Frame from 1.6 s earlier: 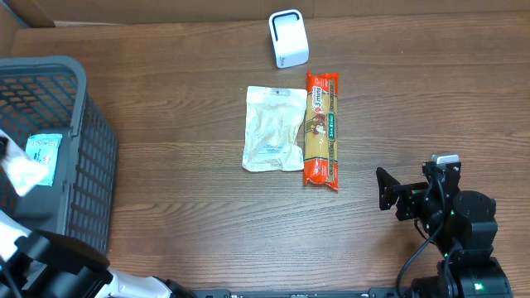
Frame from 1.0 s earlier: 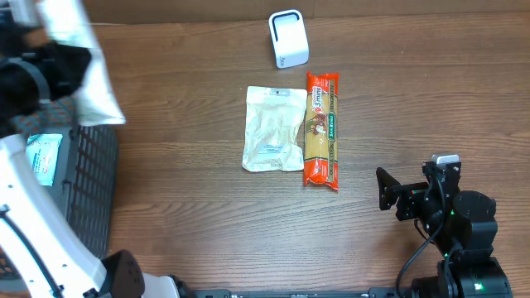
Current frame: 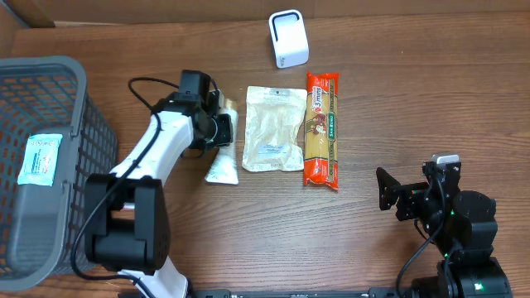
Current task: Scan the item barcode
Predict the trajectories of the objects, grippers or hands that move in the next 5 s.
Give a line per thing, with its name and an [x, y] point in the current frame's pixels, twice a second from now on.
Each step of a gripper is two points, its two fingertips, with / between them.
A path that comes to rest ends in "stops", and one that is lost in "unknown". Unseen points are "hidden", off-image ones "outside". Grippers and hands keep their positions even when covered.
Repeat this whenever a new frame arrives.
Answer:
robot's left gripper: [225, 140]/[233, 139] [199, 104]/[237, 96] [13, 89]/[68, 59] outside/[13, 104] outside/[47, 133] [19, 150]/[65, 140] [28, 154]/[71, 146] [18, 160]/[61, 152] [26, 158]/[59, 151] [45, 160]/[46, 160] [55, 153]/[56, 153]

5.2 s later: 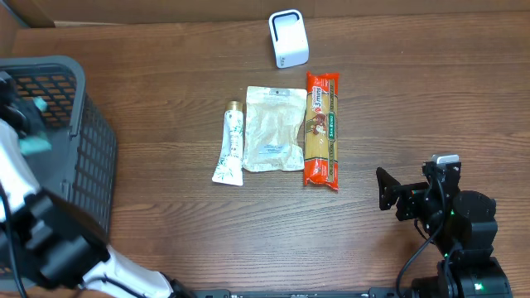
small teal packet: [30, 126] [101, 115] [173, 103] [203, 126] [210, 138] stops
robot's left gripper: [20, 118]/[21, 117] [41, 58]/[41, 58] [183, 95]/[183, 95] [206, 135]/[209, 135] [204, 134]/[231, 122] [182, 91]/[218, 81] [159, 123]/[208, 123] [131, 146]/[185, 144] [121, 165]/[177, 162] [134, 173]/[186, 170] [117, 225]/[170, 215]
robot's right gripper: [378, 171]/[421, 165] [378, 171]/[421, 165] [378, 171]/[421, 165] [378, 171]/[421, 165] [378, 171]/[421, 165] [379, 168]/[421, 162] [379, 169]/[422, 163] [370, 170]/[409, 162] [360, 151]/[396, 146] [357, 151]/[392, 146] [356, 152]/[391, 146]

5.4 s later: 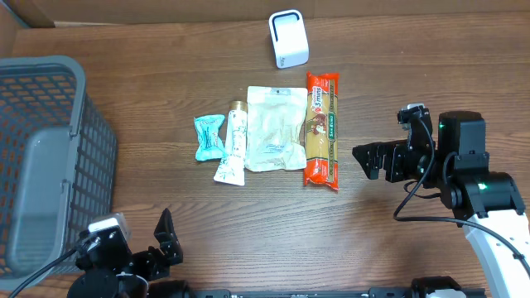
robot's left gripper: [115, 227]/[166, 213] [96, 202]/[146, 183] [111, 185]/[163, 176] [133, 199]/[179, 192] [137, 210]/[182, 204] [139, 216]/[184, 209] stops
robot's right gripper: [355, 152]/[389, 146] [354, 149]/[389, 143] [354, 149]/[389, 143] [354, 150]/[389, 144] [353, 151]/[388, 145] [352, 151]/[386, 146] [341, 130]/[375, 126] [322, 124]/[353, 122] [331, 127]/[355, 127] [322, 131]/[343, 131] [319, 130]/[332, 131]

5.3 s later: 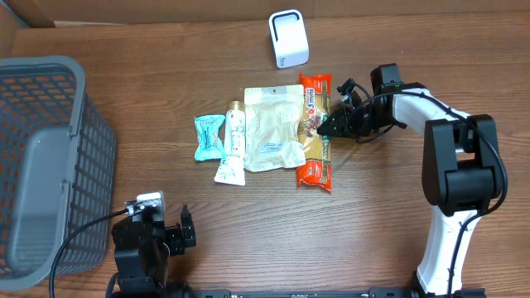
spaghetti pack with red ends: [314, 132] [341, 132] [356, 139] [353, 144] [352, 145] [352, 145] [353, 144] [359, 142] [364, 140] [361, 140] [351, 143]
robot's right gripper: [319, 133]/[325, 134] [333, 137]/[335, 138] [359, 138]/[360, 138] [313, 159]/[334, 152] [303, 145]/[338, 137] [343, 155]/[377, 157] [344, 173]/[364, 172] [353, 166]/[355, 166] [381, 146]/[383, 146] [353, 169]/[368, 166] [323, 181]/[345, 174]

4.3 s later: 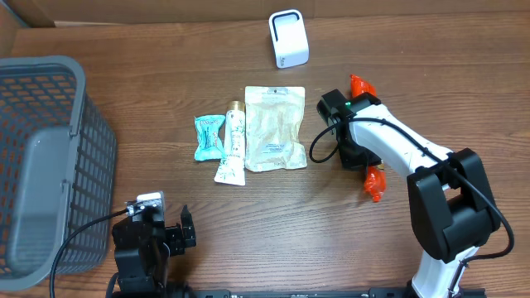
spaghetti pack with red ends: [368, 138] [351, 143] [351, 143] [351, 143] [351, 143] [336, 142] [342, 145] [360, 147] [376, 150] [380, 152] [380, 152]
robot's right gripper: [372, 163]/[375, 162] [327, 180]/[351, 173] [334, 140]/[363, 137] [364, 142]/[387, 148] [349, 147]/[367, 152] [340, 153]/[343, 154] [347, 152]/[348, 153] [373, 146]/[374, 147] [359, 156]/[387, 158] [359, 155]/[391, 159] [371, 153]/[400, 162]

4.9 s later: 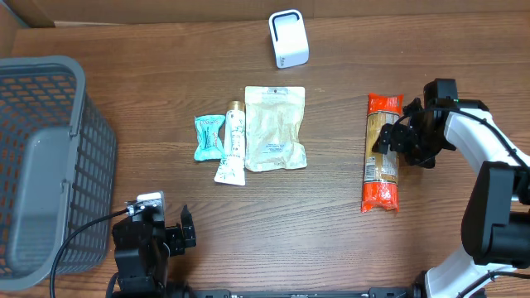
spaghetti pack with red ends: [382, 152] [374, 152] [356, 158] [349, 160] [338, 160] [337, 155] [353, 142] [353, 128] [362, 110] [350, 64] [303, 32]
robot's right gripper: [373, 151]/[403, 160] [370, 151]/[384, 155] [353, 156]/[358, 158] [348, 159]/[361, 164] [334, 160]/[341, 161] [340, 165]/[342, 165] [357, 142]/[357, 142] [358, 129]/[358, 129] [368, 118]/[368, 118] [346, 62]/[347, 61] [307, 32]/[308, 30]

